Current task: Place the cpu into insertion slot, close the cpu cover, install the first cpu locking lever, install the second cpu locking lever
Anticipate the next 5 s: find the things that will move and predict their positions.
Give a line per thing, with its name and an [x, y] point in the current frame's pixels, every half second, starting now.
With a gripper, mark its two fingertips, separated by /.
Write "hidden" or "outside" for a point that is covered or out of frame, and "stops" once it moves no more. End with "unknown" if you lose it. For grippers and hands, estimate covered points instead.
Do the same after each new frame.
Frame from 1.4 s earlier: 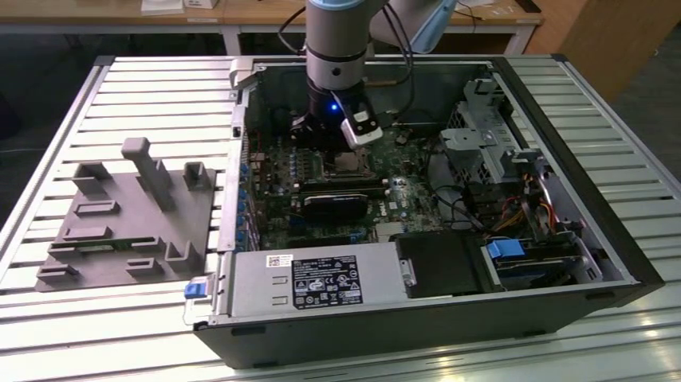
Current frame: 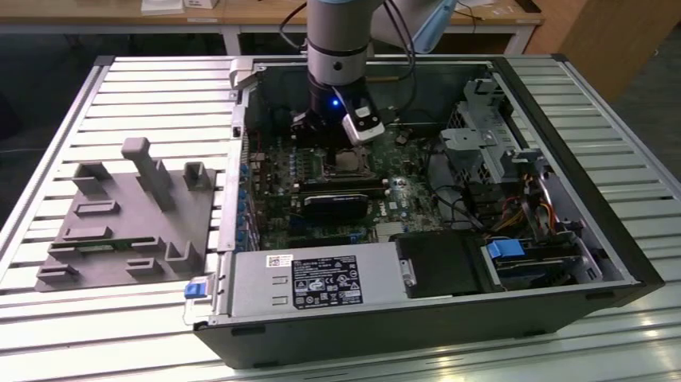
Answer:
gripper: [331, 166]/[331, 166] [333, 166]/[332, 166] [337, 166]/[337, 166] [343, 165]/[343, 165] [345, 165]/[345, 165] [345, 162]/[345, 162] [346, 159]/[345, 159] stops

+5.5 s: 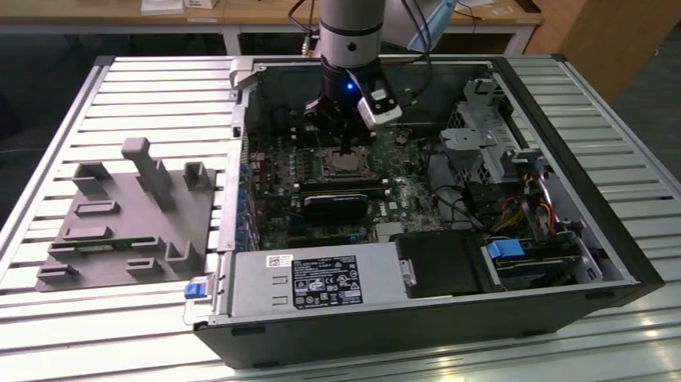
gripper: [346, 156]/[345, 156] [344, 156]/[343, 156] [341, 156]/[341, 156] [337, 156]/[337, 156] [335, 156]/[335, 156] [335, 155]/[335, 155] [336, 152]/[335, 152] [336, 149]/[335, 149] [336, 145]/[336, 145] [336, 140]/[336, 140] [337, 138]/[336, 138]

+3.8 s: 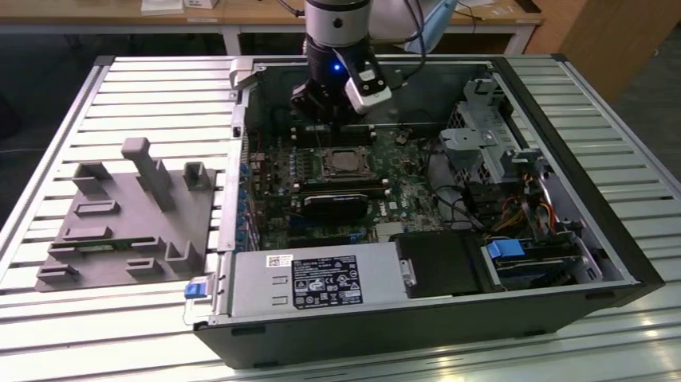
gripper: [336, 146]/[336, 146] [336, 142]/[336, 142] [337, 138]/[336, 138] [336, 138]/[336, 138] [332, 138]/[332, 138] [326, 137]/[325, 137] [319, 137]/[318, 137] [312, 136]/[312, 136] [306, 134]/[306, 134] stops

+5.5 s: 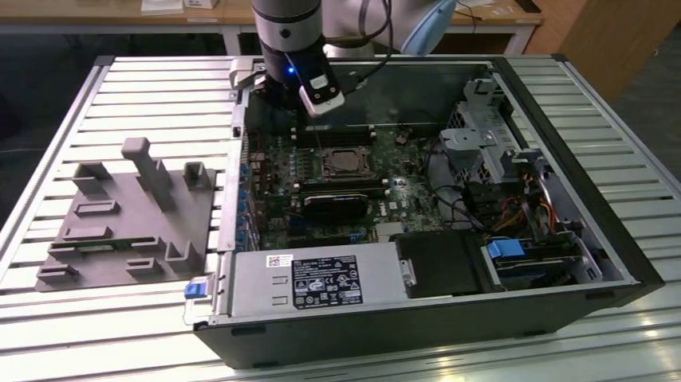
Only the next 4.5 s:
metal cpu locking lever: [318, 139] [318, 139] [318, 139] [322, 139] [327, 140] [333, 141] [338, 141] stops
gripper: [305, 127]/[304, 127] [305, 129]/[304, 129] [307, 130]/[307, 130] [313, 130]/[313, 130] [324, 130]/[324, 130] [336, 130]/[335, 130] [340, 130]/[339, 130] stops

